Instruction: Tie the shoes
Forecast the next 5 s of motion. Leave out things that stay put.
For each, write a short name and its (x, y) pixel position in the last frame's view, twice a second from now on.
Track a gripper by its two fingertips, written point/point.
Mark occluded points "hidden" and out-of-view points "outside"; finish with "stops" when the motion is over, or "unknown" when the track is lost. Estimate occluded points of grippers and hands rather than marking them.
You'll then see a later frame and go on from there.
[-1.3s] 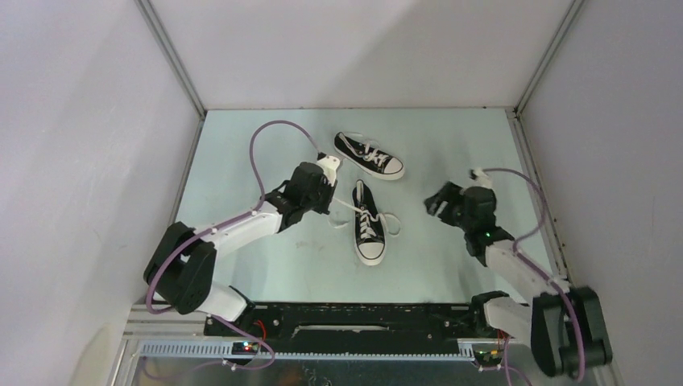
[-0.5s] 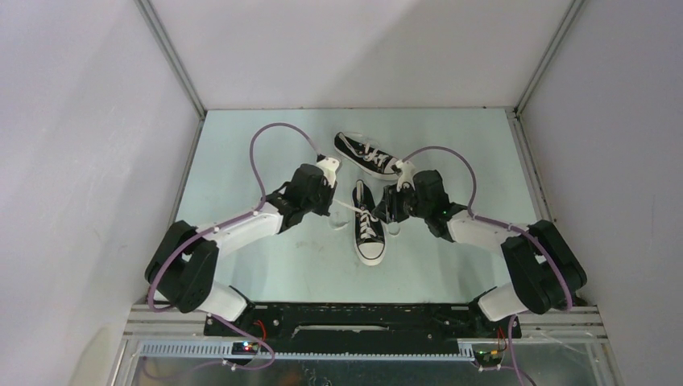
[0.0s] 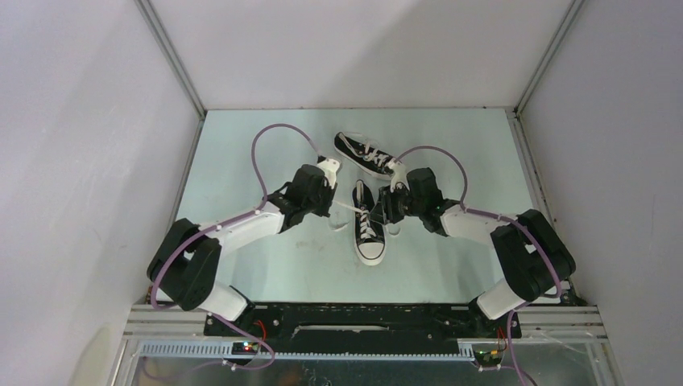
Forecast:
robot's left gripper: (330, 202)/(330, 202) (329, 200)/(329, 200) (326, 205)/(326, 205) (336, 201)/(336, 201) (343, 195)/(343, 195) (345, 201)/(345, 201) (350, 201)/(350, 201) (351, 200)/(351, 200) (351, 197)/(351, 197) (334, 200)/(356, 206) (339, 193)/(364, 206)
robot's right gripper: (368, 216)/(373, 214) (373, 214)/(373, 214) (378, 212)/(381, 211) (374, 211)/(388, 208) (364, 209)/(376, 203) (361, 205)/(372, 200) (351, 193)/(360, 188) (350, 197)/(356, 195) stops

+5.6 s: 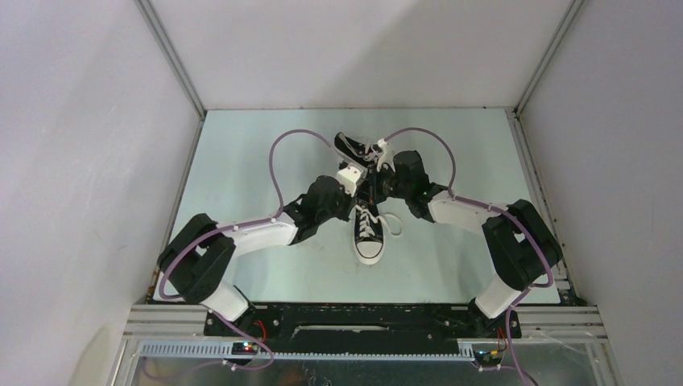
robot's right gripper: (352, 194)/(352, 194) (353, 193)/(359, 191) (356, 192)/(356, 192) (365, 191)/(366, 191) (375, 193)/(388, 193) (386, 219)/(400, 224) (383, 226)/(390, 226) (406, 216)/(406, 216) (415, 217)/(415, 217) (402, 208)/(402, 208) (400, 202)/(419, 209)

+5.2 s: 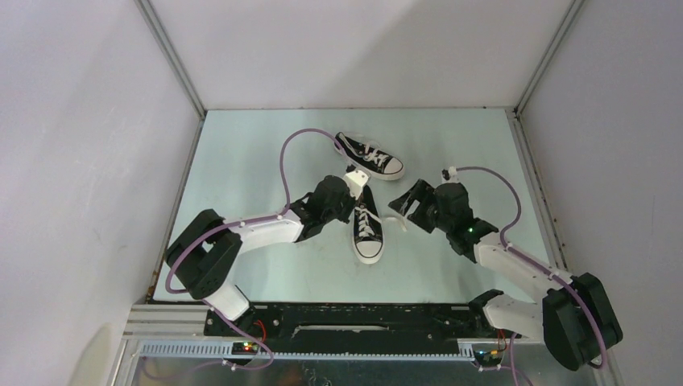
robot's right gripper: (390, 204)/(407, 215) (367, 207)/(373, 227) (373, 199)/(375, 219) (377, 199)/(377, 212) (372, 202)/(372, 202) (370, 190)/(370, 190) (371, 190)/(371, 191) (367, 188)/(369, 191) (362, 189)/(364, 192) stops

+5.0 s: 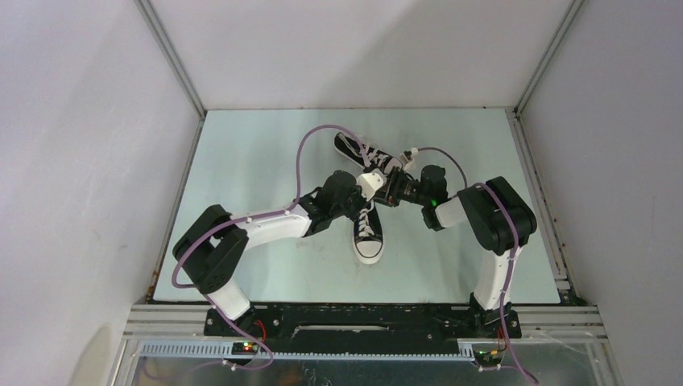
robot's left gripper: (363, 200)/(363, 200) (362, 201)/(362, 201) (342, 192)/(359, 206) (328, 169)/(350, 168) (344, 196)/(360, 192) (353, 202)/(357, 200) (352, 200)/(362, 197) (352, 203)/(362, 199) (357, 203)/(357, 203) (352, 200)/(354, 199) (350, 200)/(355, 198)

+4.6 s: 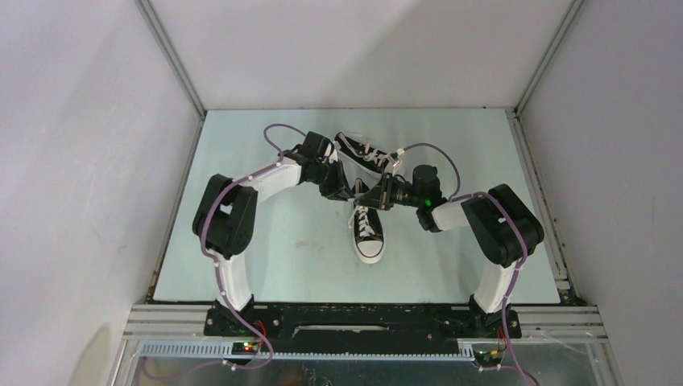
robot's left gripper: (352, 200)/(354, 199) (350, 199)/(355, 197) (352, 194)/(357, 192) (354, 196)/(354, 196) (347, 202)/(347, 202) (351, 205)/(351, 205) (345, 205)/(346, 205) (345, 208)/(345, 208) (344, 208)/(344, 208) (349, 207)/(349, 207) (359, 212)/(359, 212)

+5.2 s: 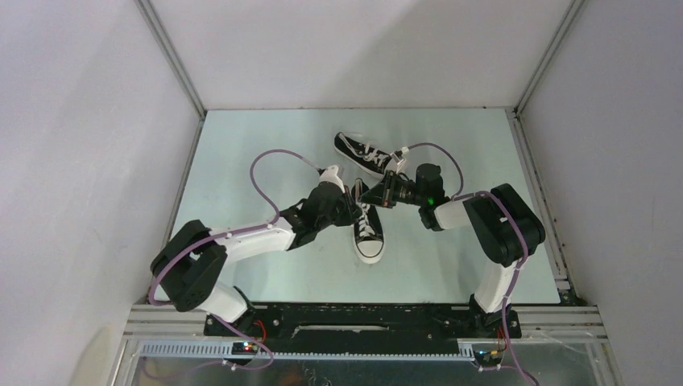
robot's left gripper: (362, 211)/(362, 211) (365, 210)/(365, 210) (367, 205)/(367, 205) (367, 200)/(367, 200) (371, 198)/(371, 198) (376, 205)/(376, 205) stops
robot's right gripper: (358, 198)/(358, 198) (360, 196)/(360, 196) (361, 195)/(361, 195) (363, 191)/(363, 191) (365, 190)/(365, 190) (368, 196)/(368, 196) (372, 197)/(374, 198) (373, 195)/(378, 196) (377, 197)/(381, 197) (381, 199)/(386, 199) (384, 201)/(384, 201)

